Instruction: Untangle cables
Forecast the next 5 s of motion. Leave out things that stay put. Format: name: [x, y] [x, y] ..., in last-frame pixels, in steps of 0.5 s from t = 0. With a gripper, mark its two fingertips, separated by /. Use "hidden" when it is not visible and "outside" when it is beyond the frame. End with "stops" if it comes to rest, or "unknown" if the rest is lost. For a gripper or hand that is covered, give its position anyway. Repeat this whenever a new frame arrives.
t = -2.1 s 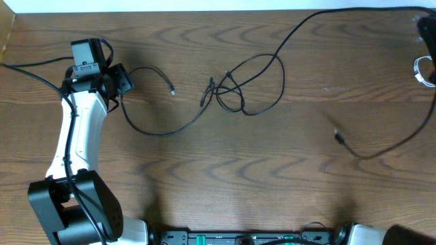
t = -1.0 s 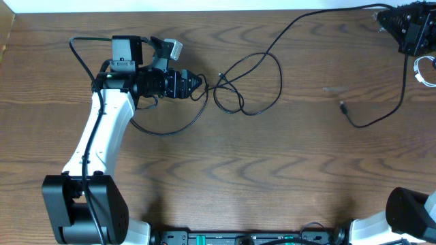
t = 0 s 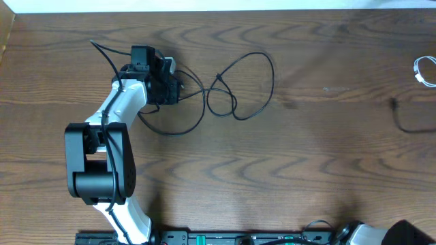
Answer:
thick black cable: [409, 122] [429, 144] [426, 96] [417, 105] [415, 101] stops
looped black USB cable: [207, 95] [205, 96] [205, 96] [205, 96] [205, 96] [205, 96] [202, 98] [196, 100] [200, 102] [204, 101] [206, 98]
robot's left gripper: [174, 95]/[175, 95] [169, 95]/[170, 95] [169, 95]/[170, 95] [169, 96]/[170, 96] [169, 96]/[170, 96] [169, 96]/[170, 96] [168, 77]/[169, 77] [201, 75]/[202, 75] [253, 95]/[268, 103] [232, 78]/[260, 87] [211, 73]/[242, 81]
robot's right gripper: outside outside outside outside outside outside [423, 37]/outside [346, 34]/[375, 40] [355, 36]/[384, 44] [348, 37]/[377, 45] [331, 38]/[361, 44]

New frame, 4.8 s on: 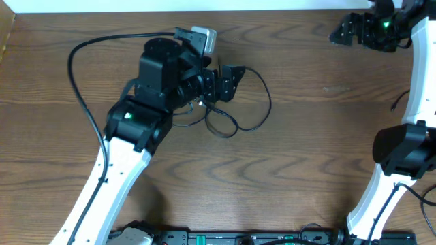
looped black USB cable: [206, 99] [205, 98] [205, 97] [205, 97] [205, 97] [205, 97] [205, 97] [207, 99] hidden hidden [424, 48]
robot's left gripper: [212, 60]/[243, 69] [199, 77]/[232, 81] [106, 76]/[139, 62] [91, 91]/[121, 72] [94, 99]/[125, 80] [96, 104]/[126, 85] stops
robot's right gripper: [332, 38]/[362, 43] [328, 39]/[358, 45] [254, 51]/[282, 47] [198, 94]/[224, 84] [189, 111]/[214, 102] [190, 105]/[216, 99] [194, 108]/[215, 102] [208, 107]/[208, 107] [250, 38]/[250, 38] outside outside

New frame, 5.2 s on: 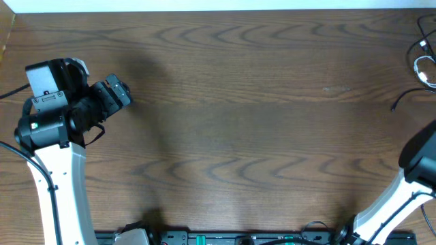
looped black USB cable: [424, 48] [405, 57] [399, 53] stops
robot's right gripper: outside [418, 33]/outside outside [390, 50]/outside [388, 113]/outside [389, 116]/outside [363, 101]/[411, 101] [343, 118]/[387, 116] [332, 130]/[373, 127] [325, 138]/[363, 134] [324, 138]/[363, 134]

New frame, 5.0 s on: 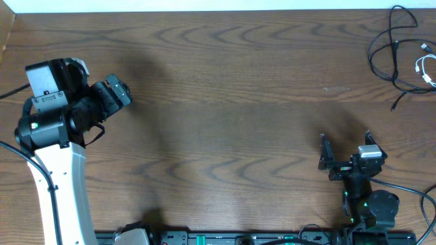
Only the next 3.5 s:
robot's left gripper: [97, 107]/[127, 88] [97, 107]/[127, 88] [91, 107]/[123, 87] [92, 113]/[128, 103] [119, 133]/[156, 132] [119, 139]/[156, 138] stops

